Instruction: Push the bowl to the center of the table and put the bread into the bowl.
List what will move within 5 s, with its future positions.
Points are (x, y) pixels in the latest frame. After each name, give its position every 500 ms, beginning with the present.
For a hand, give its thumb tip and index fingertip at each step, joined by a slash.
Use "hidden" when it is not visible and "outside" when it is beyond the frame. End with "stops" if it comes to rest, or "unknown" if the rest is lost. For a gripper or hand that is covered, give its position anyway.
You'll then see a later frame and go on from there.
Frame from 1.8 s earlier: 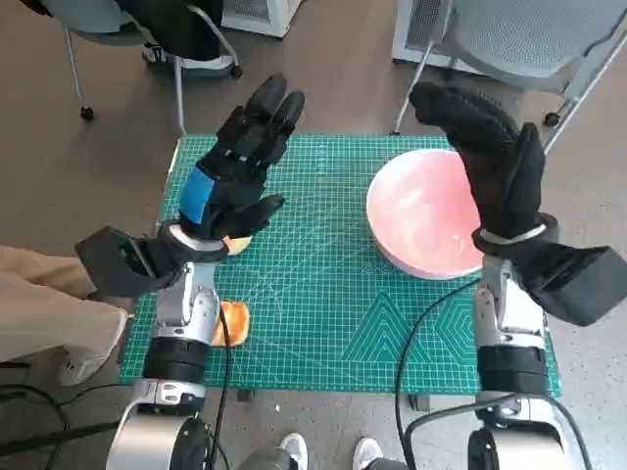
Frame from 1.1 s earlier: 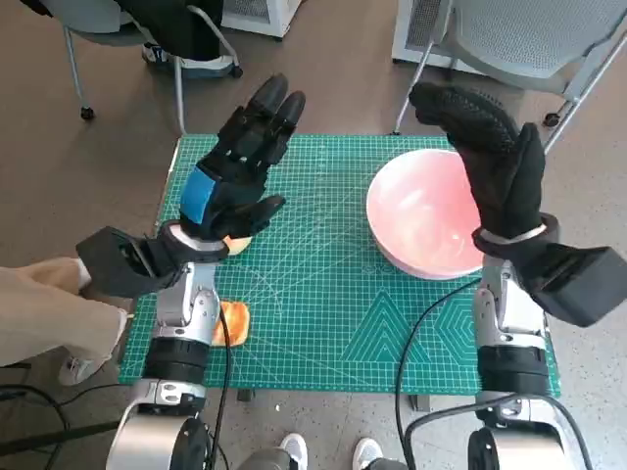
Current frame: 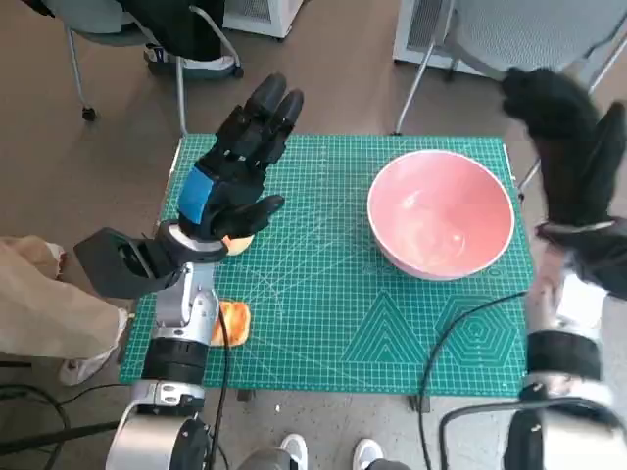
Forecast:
pink bowl: (439, 214) (439, 214) (439, 214) (439, 214) (439, 214) (433, 214) (412, 216) (384, 220) (364, 224) (350, 227) (350, 227)
hand on the left: (281, 201)/(298, 94) (278, 201)/(295, 93) (272, 204)/(289, 96) (265, 202)/(278, 94) (262, 204)/(275, 98) (259, 201)/(273, 95) (259, 201)/(272, 93) (258, 201)/(271, 94) (257, 202)/(269, 96) (256, 203)/(267, 98) (250, 205)/(259, 99)
hand on the right: (618, 104)/(510, 75) (625, 110)/(548, 86) (619, 115)/(539, 116) (606, 140)/(533, 146) (598, 150)/(527, 156) (576, 155)/(509, 161) (542, 157)/(480, 164) (504, 159)/(446, 168) (479, 160)/(422, 170) (462, 160)/(406, 171) (485, 130)/(423, 130)

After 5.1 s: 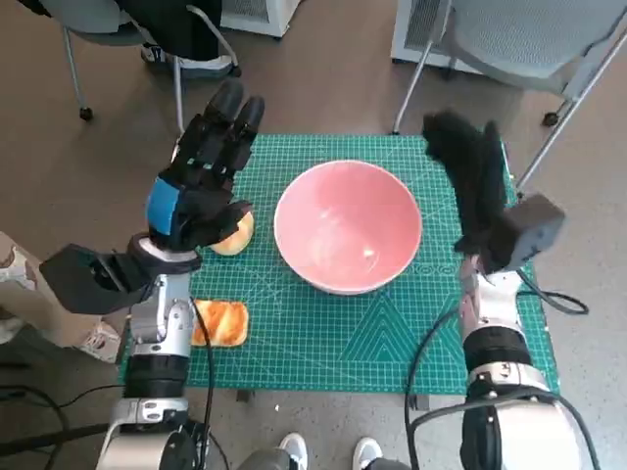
hand on the left: (249, 206)/(258, 99) (248, 206)/(258, 99) (224, 239)/(227, 117) (163, 306)/(173, 173) (165, 361)/(210, 239) (177, 367)/(230, 274) (186, 363)/(238, 282) (191, 360)/(240, 278) (197, 358)/(242, 275) (200, 355)/(242, 277) (206, 343)/(242, 279)
hand on the right: (491, 123)/(427, 120) (458, 128)/(370, 102) (446, 145)/(357, 121) (453, 143)/(361, 117) (453, 142)/(361, 118) (460, 140)/(368, 117) (466, 139)/(373, 117) (469, 140)/(375, 118) (473, 141)/(378, 118) stops

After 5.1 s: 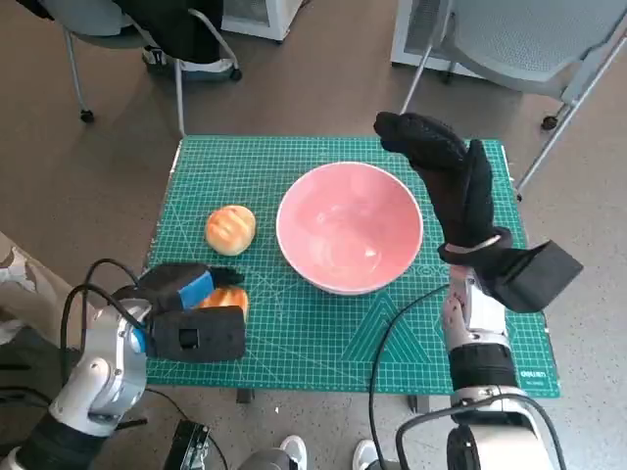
long bread roll: (208, 310) (207, 313) (205, 314) (204, 315) (199, 290) (208, 226) (257, 201) (323, 188) (340, 180) (351, 199) (352, 212)
hand on the left: (208, 341)/(242, 280) (208, 343)/(241, 293) (207, 343)/(239, 295) (206, 343)/(237, 297) (203, 321)/(235, 264) (209, 258)/(242, 196) (259, 235)/(300, 171) (318, 219)/(363, 165) (335, 209)/(376, 161) (343, 214)/(386, 171) (318, 214)/(363, 150)
hand on the right: (476, 142)/(379, 119) (479, 143)/(381, 120) (480, 142)/(383, 120) (481, 142)/(384, 120) (481, 142)/(384, 120) (478, 141)/(382, 120) (484, 140)/(387, 117) (492, 149)/(394, 124) (521, 152)/(422, 120) stops

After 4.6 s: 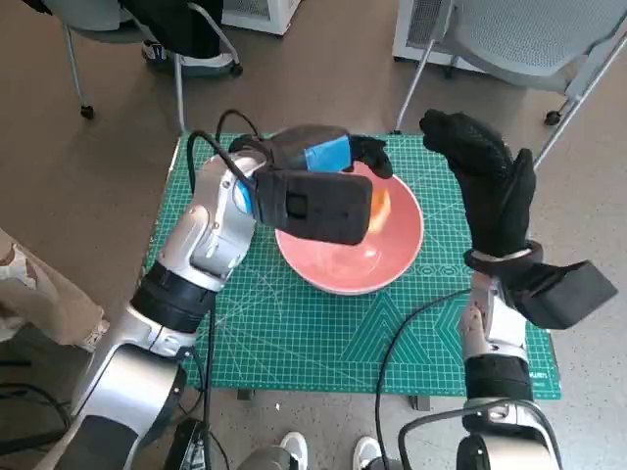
long bread roll: (353, 204) (351, 214) (350, 225) (354, 229) stops
hand on the left: (344, 215)/(388, 173) (312, 214)/(357, 144) (280, 212)/(327, 115) (210, 225)/(234, 105) (206, 257)/(234, 142) (218, 266)/(252, 158) (221, 253)/(256, 161) (221, 241)/(249, 163) (225, 244)/(244, 170) (229, 250)/(245, 182) (233, 254)/(249, 189)
hand on the right: (525, 151)/(425, 118) (523, 152)/(423, 121) (520, 153)/(421, 123) (517, 155)/(417, 126) (511, 155)/(412, 129) (507, 154)/(409, 129) (509, 156)/(411, 131) (517, 153)/(418, 129) stops

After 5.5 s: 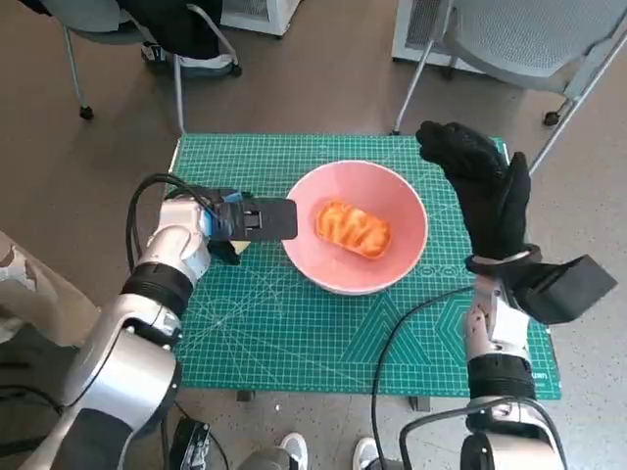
round bread bun: (231, 230) (231, 230) hidden hidden hidden hidden (247, 152) (263, 144) (315, 171) (347, 188) (346, 197)
hand on the left: (237, 260)/(252, 197) (238, 262)/(254, 200) (237, 262)/(253, 202) (235, 255)/(252, 203) (236, 235)/(256, 188) (240, 207)/(263, 162) (244, 180)/(275, 131) (253, 175)/(293, 117) (305, 203)/(343, 148) (335, 218)/(378, 173) (336, 223)/(378, 174)
hand on the right: (519, 155)/(421, 129) (519, 158)/(422, 131) (527, 164)/(432, 136) (526, 163)/(431, 137) (524, 161)/(429, 136) (522, 158)/(427, 134) (522, 154)/(425, 129) (522, 154)/(426, 129) (520, 156)/(425, 133) (529, 156)/(431, 129) (532, 157)/(435, 129)

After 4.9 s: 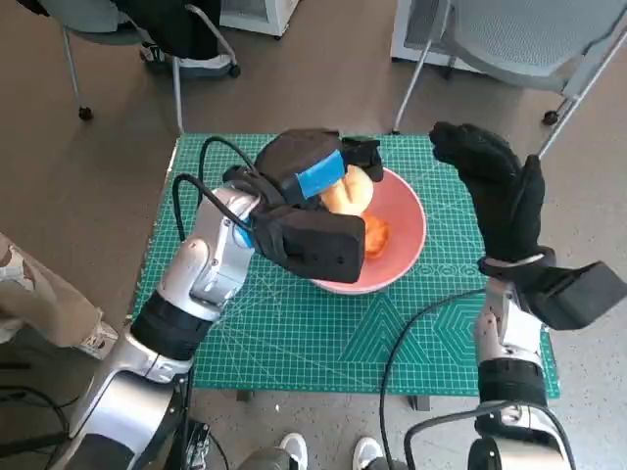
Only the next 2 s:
round bread bun: (347, 190) (342, 225) (350, 261) stops
hand on the left: (335, 220)/(378, 177) (338, 235)/(379, 163) (337, 238)/(385, 155) (321, 225)/(349, 128) (306, 213)/(313, 102)
hand on the right: (533, 158)/(435, 129) (530, 157)/(433, 129) (524, 160)/(430, 132) (529, 157)/(423, 125) (534, 155)/(417, 117)

